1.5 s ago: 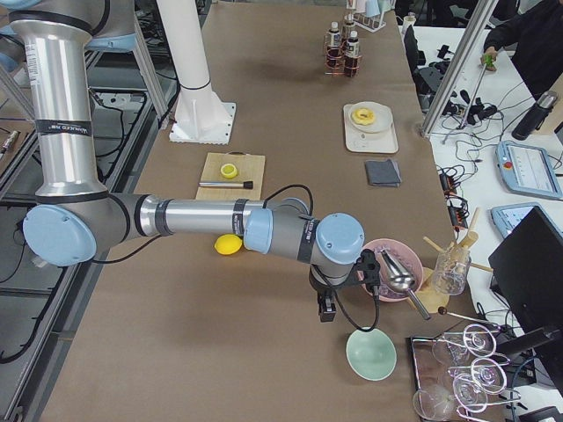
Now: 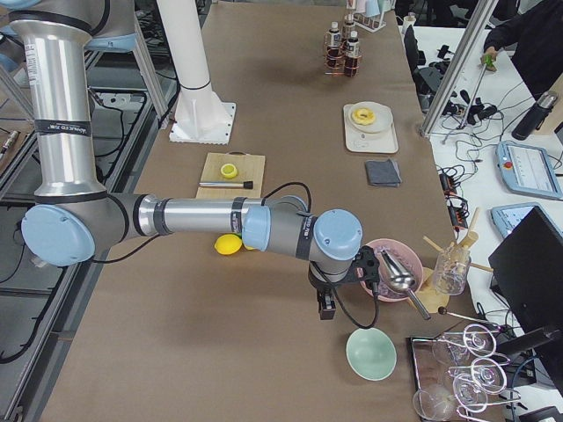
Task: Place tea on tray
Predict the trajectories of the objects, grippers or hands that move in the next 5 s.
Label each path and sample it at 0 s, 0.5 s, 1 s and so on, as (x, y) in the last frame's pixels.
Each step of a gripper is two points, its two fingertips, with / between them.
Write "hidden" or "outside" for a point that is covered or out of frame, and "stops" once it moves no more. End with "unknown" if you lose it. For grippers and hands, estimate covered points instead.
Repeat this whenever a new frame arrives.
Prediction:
dark tea bottle with white cap: (333, 46) (333, 46) (333, 46) (333, 46) (333, 46) (333, 46) (333, 46) (333, 46) (333, 43) (333, 33) (335, 21)
robot's left gripper: outside outside/(326, 1) outside/(325, 1) outside/(323, 6) (325, 4)/(322, 12) (331, 16)/(330, 25) (336, 22)/(336, 32) (337, 26)/(335, 35) (336, 27)/(335, 30) (338, 17)/(337, 20) (339, 5)/(338, 8)

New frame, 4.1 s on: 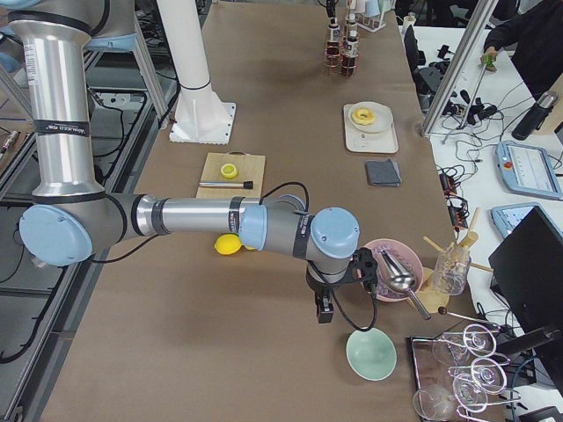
dark tea bottle with white cap: (333, 42) (334, 30) (335, 18) (325, 13) (313, 10) (312, 29) (312, 48) (308, 66) (303, 83) (298, 100) (296, 106)
robot's left gripper: (336, 24)/(335, 27) (338, 14)/(338, 17) outside/(338, 2) outside outside (305, 9)/(305, 11) (312, 23)/(313, 26) (310, 50)/(310, 54) (303, 73)/(303, 77) (298, 85)/(298, 89) (298, 87)/(297, 91)

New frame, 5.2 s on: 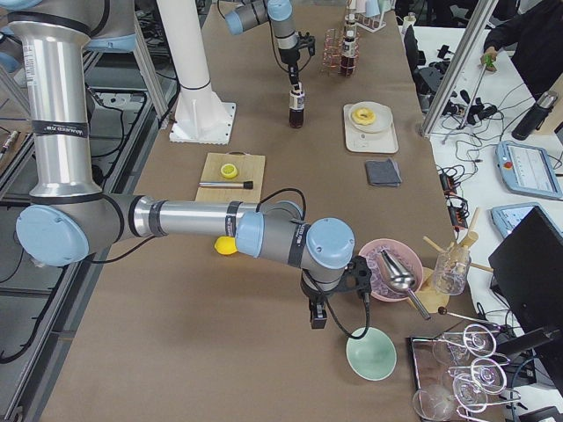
robot's left gripper: (298, 87)/(298, 92) (300, 80)/(299, 92) (311, 62)/(309, 74) (322, 40)/(318, 52) (326, 22)/(325, 34) (330, 5)/(328, 18) outside outside outside outside outside
robot's right gripper: (311, 284)/(314, 319) (315, 281)/(318, 316) (333, 262)/(338, 297) (347, 200)/(349, 230) (338, 151)/(338, 177) (328, 123)/(328, 145) (312, 104)/(310, 123) (302, 85)/(299, 100) (303, 70)/(298, 84) (300, 76)/(297, 88) (300, 79)/(297, 91)

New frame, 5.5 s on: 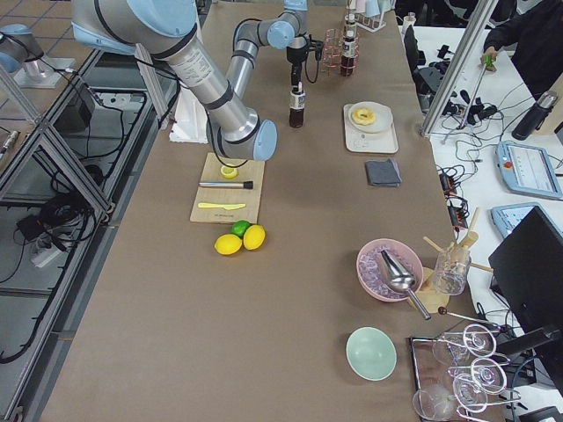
dark tea bottle with white cap: (296, 106) (298, 106) (313, 103) (339, 107) (369, 116) (371, 121) (373, 125) stops
robot's right gripper: (298, 82)/(296, 92) (297, 86)/(296, 91) (308, 82)/(307, 87) (341, 86)/(340, 91) (373, 92)/(373, 97) (381, 103)/(381, 108) (377, 105)/(377, 110) (377, 105)/(377, 111) (378, 95)/(379, 109) (366, 80)/(365, 95) (345, 118)/(347, 134)

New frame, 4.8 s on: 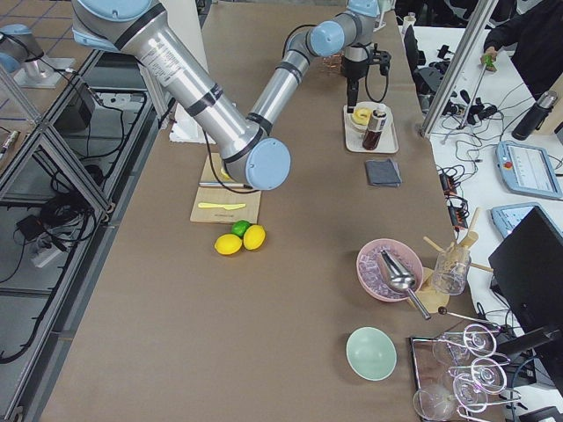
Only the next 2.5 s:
robot's right gripper: (349, 98)/(350, 114) (342, 161)/(348, 178) (339, 248)/(351, 276) (323, 300)/(332, 335) (327, 298)/(333, 333) (329, 294)/(334, 329)

